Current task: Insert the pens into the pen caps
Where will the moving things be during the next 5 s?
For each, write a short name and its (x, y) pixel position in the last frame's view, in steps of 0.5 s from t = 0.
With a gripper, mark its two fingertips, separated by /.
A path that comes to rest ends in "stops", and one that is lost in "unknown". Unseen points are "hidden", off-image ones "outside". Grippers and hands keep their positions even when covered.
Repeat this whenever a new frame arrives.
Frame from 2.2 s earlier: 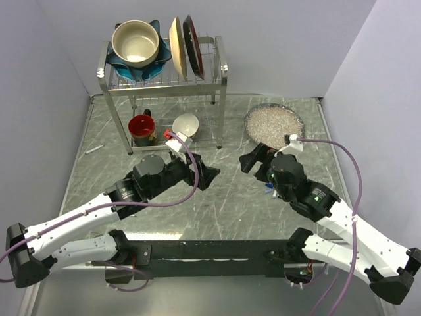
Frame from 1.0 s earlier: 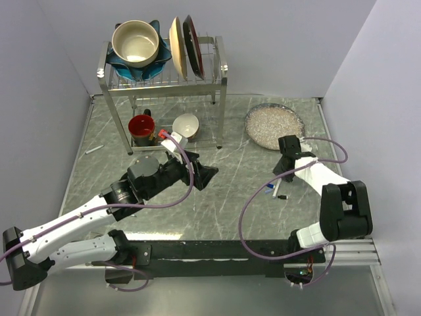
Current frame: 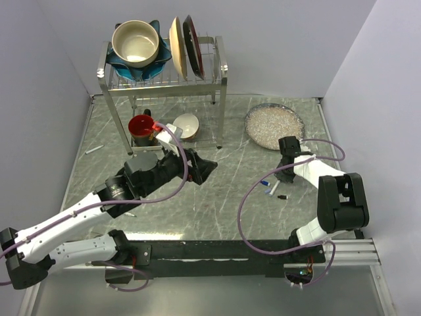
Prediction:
thick white pen: (275, 187) (269, 176) (242, 176) (238, 175) (230, 171) (205, 156) (175, 154) (161, 155) (161, 155) (175, 164) (203, 182)
light blue pen cap: (268, 191) (268, 191) (268, 191) (268, 191) (268, 191) (268, 191) (268, 191) (268, 191) (268, 192) (268, 191) (256, 184)
robot's left gripper: (197, 153)/(216, 163) (199, 174)/(215, 181) (222, 186)/(235, 191) (237, 181)/(246, 184) (240, 185)/(240, 185) (207, 166)/(208, 166) (171, 165)/(172, 165) (168, 164)/(168, 164) (168, 164)/(168, 164) (175, 167)/(176, 167) (207, 201)/(207, 201)
robot's right gripper: (281, 179)/(282, 179) (274, 165)/(275, 166) (243, 162)/(244, 162) (240, 166)/(241, 166) (238, 165)/(241, 167) (261, 168)/(266, 174) (267, 185)/(271, 190) (268, 191)/(272, 195) (270, 190)/(273, 193) (270, 190)/(272, 192) (254, 174)/(256, 175)

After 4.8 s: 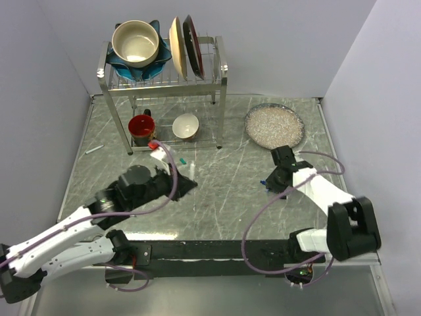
thick white pen: (192, 174) (216, 192) (219, 192) (222, 191) (222, 191) (222, 191) (222, 191) (220, 191) (213, 182) (205, 180) (203, 185)
light blue pen cap: (268, 190) (242, 177) (236, 176) (231, 176) (228, 175) (227, 177) (225, 179) (223, 182) (215, 171) (207, 170) (204, 175)
robot's left gripper: (196, 183)/(196, 183) (218, 203)/(218, 203) (223, 203)/(223, 203) (224, 202)/(225, 202) (224, 202)/(225, 202) (224, 202)/(225, 202) (224, 201)/(224, 201) (223, 202)/(223, 202) (218, 193)/(218, 194) (210, 191)/(210, 192) (207, 195)/(208, 195)
robot's right gripper: (268, 187)/(270, 188) (242, 171)/(244, 172) (235, 170)/(236, 170) (231, 171)/(232, 172) (229, 170)/(230, 170) (227, 171)/(229, 172) (225, 174)/(226, 174) (224, 179)/(226, 179) (219, 184)/(224, 182) (213, 174)/(221, 169) (200, 169)/(207, 162)

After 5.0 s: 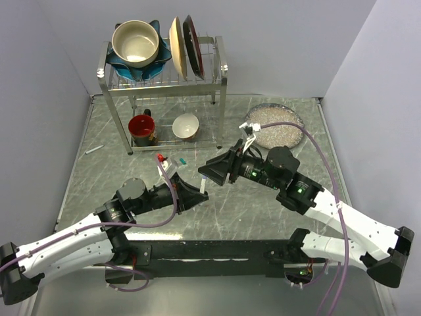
thick white pen: (203, 185) (203, 186) (208, 194) (207, 199) (204, 201) (199, 203) (196, 201) (195, 200) (195, 202) (192, 194) (189, 168)
light blue pen cap: (204, 176) (205, 177) (210, 186) (210, 190) (206, 191) (202, 193) (198, 192) (196, 192) (196, 193) (193, 185) (187, 157)
robot's left gripper: (207, 195)/(208, 196) (208, 196)/(208, 196) (210, 202)/(210, 203) (208, 207)/(208, 207) (204, 208)/(204, 208) (200, 210)/(200, 211) (197, 209)/(198, 209) (195, 208)/(196, 208) (197, 209)/(197, 209) (196, 210)/(196, 210) (196, 180)/(196, 180)
robot's right gripper: (199, 169)/(206, 162) (201, 169)/(201, 169) (208, 178)/(208, 178) (207, 184)/(208, 184) (205, 187)/(205, 187) (200, 190)/(201, 189) (195, 188)/(196, 188) (190, 188)/(192, 188) (191, 192)/(192, 191) (190, 193)/(191, 192) (194, 199)/(202, 193)

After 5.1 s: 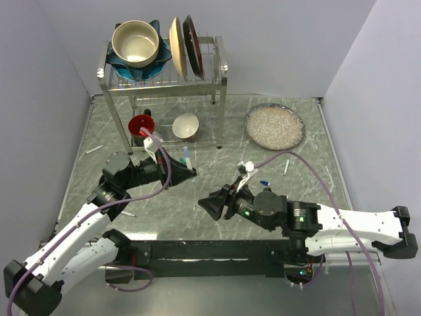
thick white pen: (188, 162) (203, 178) (203, 196) stops
light blue pen cap: (186, 151) (202, 166) (203, 184) (204, 184) (204, 184) (204, 184) (204, 184) (204, 184) (204, 184) (204, 184) hidden
thin white pen with black tip: (286, 167) (286, 167) (286, 167) (286, 167) hidden hidden (286, 167) (286, 167) (278, 167) (247, 168) (223, 167)
robot's left gripper: (195, 171)/(195, 172) (207, 186)/(207, 186) (200, 201)/(205, 200) (191, 193)/(204, 192) (172, 172)/(193, 173) (157, 172)/(177, 173) (158, 173)/(178, 174) (160, 174)/(179, 177) (160, 173)/(179, 179) (184, 171)/(201, 176) (204, 170)/(218, 175)
robot's right gripper: (199, 200)/(209, 194) (218, 199)/(229, 194) (222, 199)/(234, 195) (229, 185)/(242, 185) (258, 166)/(267, 170) (279, 171)/(287, 177) (283, 158)/(291, 162) (285, 164)/(291, 167) (282, 164)/(282, 164) (240, 164)/(240, 164) (223, 165)/(223, 165)

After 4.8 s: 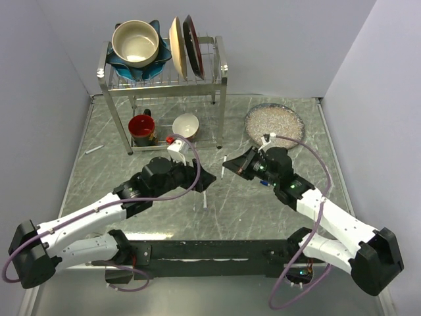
thin white pen with black tip: (224, 167) (221, 167) (219, 170) (213, 180) (211, 184) hidden hidden hidden (196, 176) (193, 176) (186, 173)
robot's left gripper: (200, 171)/(215, 177) (210, 174)/(222, 180) (220, 177)/(223, 178) (213, 187)/(213, 187) (207, 192)/(207, 192) (209, 200)/(210, 200) (205, 195)/(214, 200) (175, 158)/(186, 170) (190, 170)/(199, 181) (197, 173)/(201, 180) (199, 176)/(199, 177)
robot's right gripper: (225, 163)/(225, 163) (222, 165)/(222, 165) (220, 168)/(220, 168) (219, 169)/(227, 165) (220, 185)/(224, 172) (213, 188)/(214, 179) (214, 192)/(214, 192) (211, 198)/(212, 197) (193, 186)/(193, 185) (189, 188)/(189, 188) (188, 191)/(194, 185)

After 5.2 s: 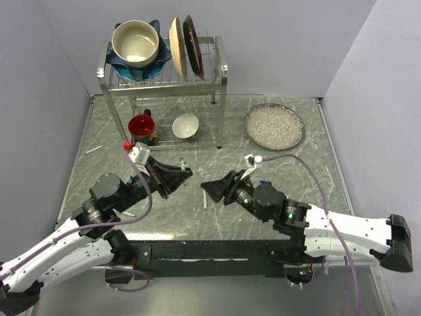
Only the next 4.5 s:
thin white pen with black tip: (183, 172) (165, 169) (161, 171) (161, 172) (162, 172) (175, 179) (193, 189) (202, 192) stops
black pen cap: hidden hidden (282, 197) (282, 197) (282, 197) (271, 177) (245, 160) (218, 171) (209, 172) (208, 170)
robot's left gripper: (191, 170)/(191, 171) (170, 169)/(171, 169) (169, 171)/(169, 172) (170, 172)/(170, 172) (170, 173)/(170, 173) (179, 179)/(180, 180) (203, 192)/(203, 192) (209, 194)/(209, 195) stops
robot's right gripper: (202, 183)/(210, 182) (270, 177)/(274, 187) (290, 191)/(291, 200) (285, 193)/(286, 202) (285, 196)/(285, 198) (290, 171)/(291, 173) (238, 159)/(239, 158) (216, 168)/(217, 167) (208, 170)/(208, 169) (208, 166)/(208, 165)

